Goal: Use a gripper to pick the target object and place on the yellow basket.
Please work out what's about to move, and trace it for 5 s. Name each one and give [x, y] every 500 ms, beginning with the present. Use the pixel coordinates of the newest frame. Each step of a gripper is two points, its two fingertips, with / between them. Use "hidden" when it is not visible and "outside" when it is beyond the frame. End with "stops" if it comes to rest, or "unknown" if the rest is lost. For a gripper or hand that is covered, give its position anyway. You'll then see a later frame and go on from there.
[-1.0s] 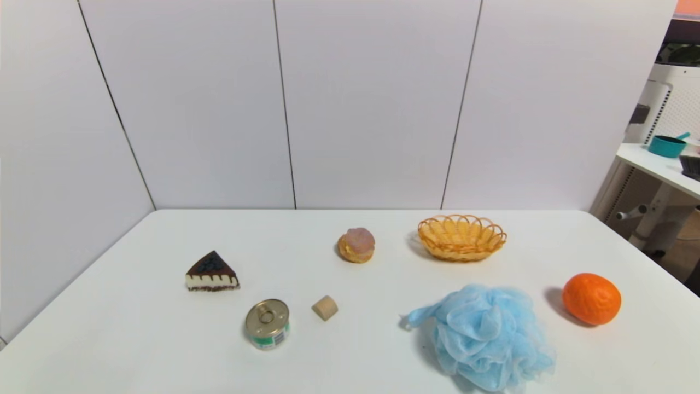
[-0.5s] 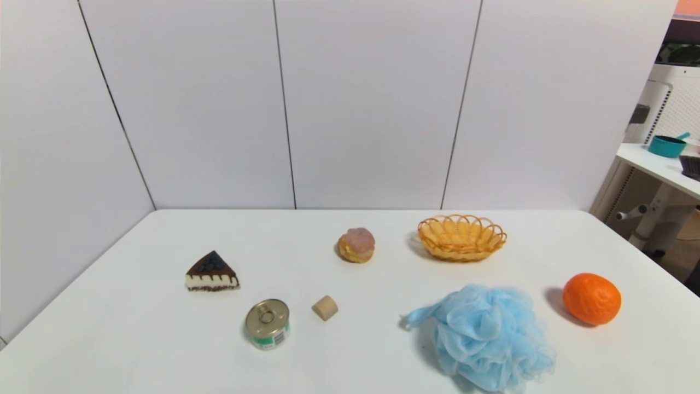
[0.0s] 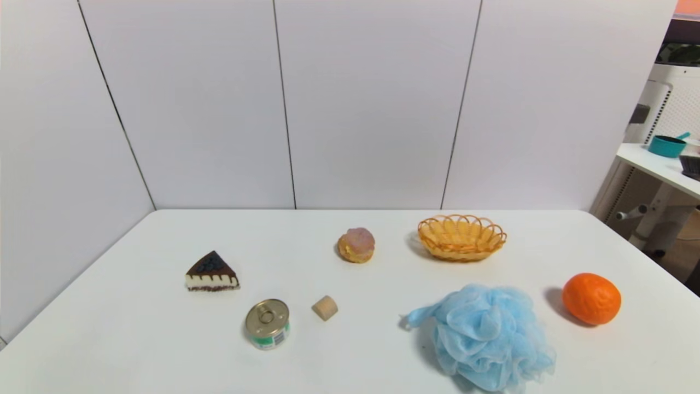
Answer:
blue mesh bath sponge: [488, 336] [488, 336] [488, 336] [488, 336] [488, 336] [488, 337] [488, 338] [488, 340] [490, 339] [496, 286] [493, 190]
black robot gripper: outside outside outside [608, 169]/[637, 131] [483, 282]/[522, 237] [459, 318]/[498, 277] [458, 333]/[492, 294] [457, 348]/[486, 312] [464, 347]/[480, 325] [475, 279]/[482, 270] [475, 176]/[481, 172]

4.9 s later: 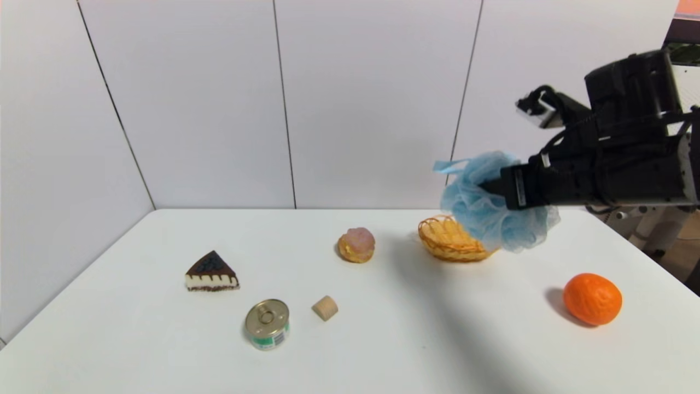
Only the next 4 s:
blue mesh bath sponge: [498, 200] [482, 166] [472, 197] [466, 205] stops
yellow woven basket: [462, 239] [462, 239] [462, 239] [457, 229] [454, 226] stops
black robot gripper: [478, 186]/[485, 182] [467, 152]/[472, 149] [459, 183]/[465, 180] [452, 192]/[461, 182] [453, 173]/[470, 161] [503, 163]/[536, 150] [607, 169]/[663, 158] outside outside

